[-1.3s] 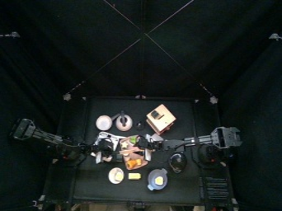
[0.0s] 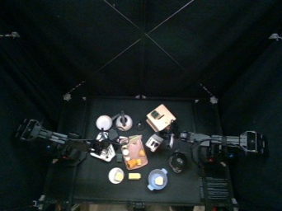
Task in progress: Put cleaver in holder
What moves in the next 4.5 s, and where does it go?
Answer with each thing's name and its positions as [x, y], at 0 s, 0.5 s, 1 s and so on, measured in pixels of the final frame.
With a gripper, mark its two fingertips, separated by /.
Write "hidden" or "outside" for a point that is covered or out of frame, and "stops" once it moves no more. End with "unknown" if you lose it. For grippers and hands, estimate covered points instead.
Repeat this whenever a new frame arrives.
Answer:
toy cleaver with wooden handle: [129, 139] [131, 143] [133, 146] [134, 146] [134, 146] [134, 146] [134, 146] [136, 146] [141, 143] [144, 142]
left gripper: [122, 144]/[120, 141] [123, 146]/[125, 144] [125, 149]/[129, 148] [125, 149]/[130, 148] [126, 149]/[130, 148] [125, 148]/[130, 147] [125, 149]/[130, 147] [128, 148]/[133, 147] [133, 145]/[138, 144] [137, 144]/[142, 142]

